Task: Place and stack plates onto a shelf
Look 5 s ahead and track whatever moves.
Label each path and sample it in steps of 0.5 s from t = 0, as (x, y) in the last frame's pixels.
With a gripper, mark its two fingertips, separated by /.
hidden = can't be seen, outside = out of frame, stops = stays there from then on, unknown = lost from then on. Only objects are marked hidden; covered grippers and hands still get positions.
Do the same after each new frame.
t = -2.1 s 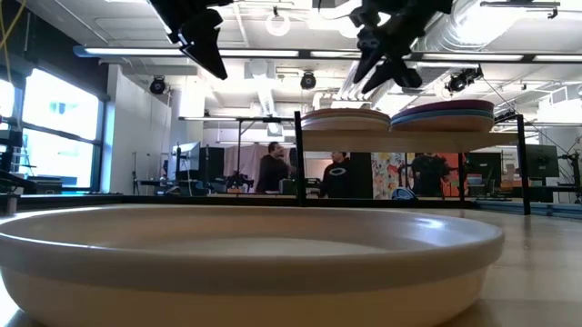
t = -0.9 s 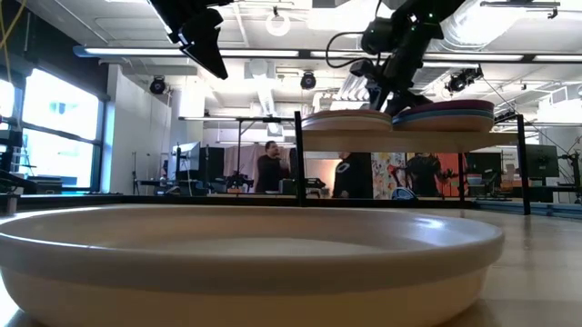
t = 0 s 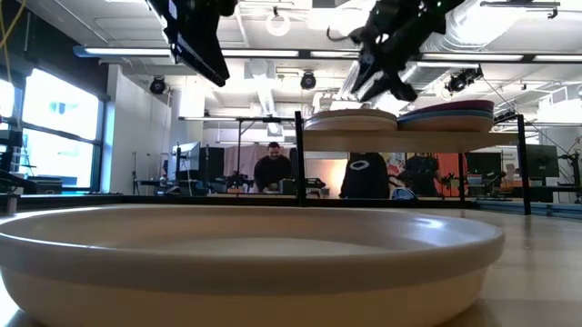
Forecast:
beige plate: (247, 267) (247, 267) (247, 267) (247, 267) (247, 267) (247, 267) (220, 264) (183, 259) (225, 174) (272, 96) (277, 84)
robot's left gripper: (224, 85)/(227, 80) (209, 139)/(212, 130) (208, 154)/(209, 138) (213, 175)/(217, 158) (197, 218)/(198, 207) (206, 218)/(208, 209) (202, 241)/(203, 239) (202, 230)/(202, 229) (242, 139)/(242, 139) (236, 90)/(236, 90) (241, 72)/(241, 72)
robot's right gripper: (353, 97)/(358, 104) (354, 55)/(359, 65) (357, 58)/(363, 67) (364, 53)/(371, 63) (364, 51)/(371, 61) (364, 52)/(371, 62) (364, 53)/(371, 62) (365, 54)/(372, 63) (369, 56)/(375, 65) (349, 51)/(356, 62) (320, 45)/(326, 51)

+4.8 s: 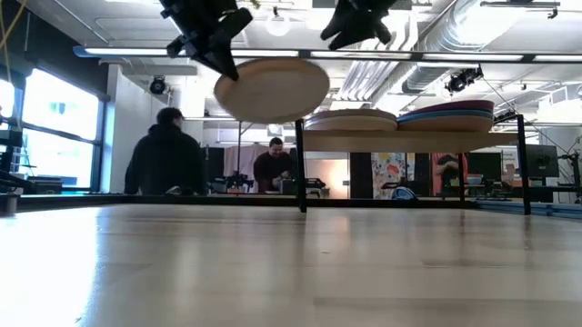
beige plate: (272, 91) (287, 71) (292, 72) (299, 76) (317, 79) (342, 83) (356, 95) (355, 101) (351, 111) stops
robot's left gripper: (234, 80)/(234, 80) (249, 62)/(249, 62) (251, 63)/(253, 62) (259, 68)/(267, 63) (247, 44)/(255, 37) (240, 48)/(248, 41) stops
robot's right gripper: (324, 40)/(331, 48) (322, 54)/(328, 59) (325, 57)/(326, 58) (329, 63)/(329, 63) (347, 62)/(347, 62) (373, 85)/(373, 85) (390, 96)/(390, 96) (391, 98)/(391, 98) (384, 110)/(384, 110) (381, 108)/(389, 111) (379, 97)/(389, 102)

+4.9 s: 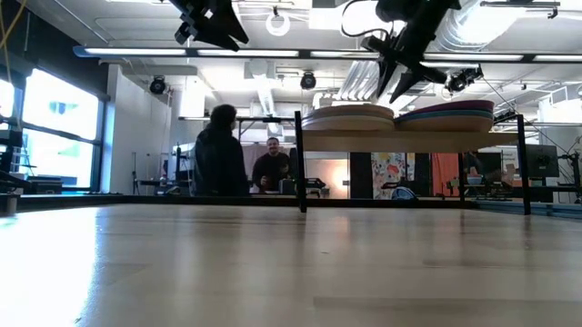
robot's left gripper: (238, 50)/(246, 44) (238, 50)/(246, 44) (238, 50)/(246, 44) (238, 50)/(246, 44) (238, 50)/(246, 44) (212, 16)/(218, 6) (186, 24)/(188, 11) (163, 79)/(162, 68) (155, 119)/(152, 112) (155, 121)/(151, 114) (156, 118)/(151, 117)
robot's right gripper: (378, 99)/(388, 104) (369, 84)/(379, 92) (357, 83)/(366, 92) (357, 102)/(367, 108) (356, 99)/(365, 105) (363, 34)/(368, 42) (399, 54)/(399, 64) (398, 77)/(396, 88) (411, 113)/(409, 123) (424, 132)/(421, 141) (435, 170)/(436, 179)

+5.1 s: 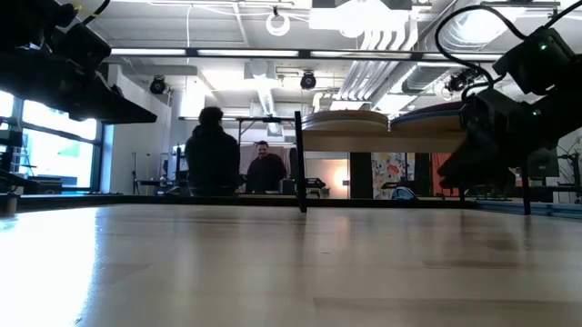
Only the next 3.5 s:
robot's left gripper: (156, 119)/(151, 117) (156, 118)/(151, 116) (154, 92)/(150, 87) (153, 77)/(149, 69) stops
robot's right gripper: (438, 176)/(440, 185) (440, 181)/(440, 186) (439, 164)/(439, 171) (440, 97)/(437, 108) (447, 71)/(443, 84) (446, 78)/(442, 90) stops

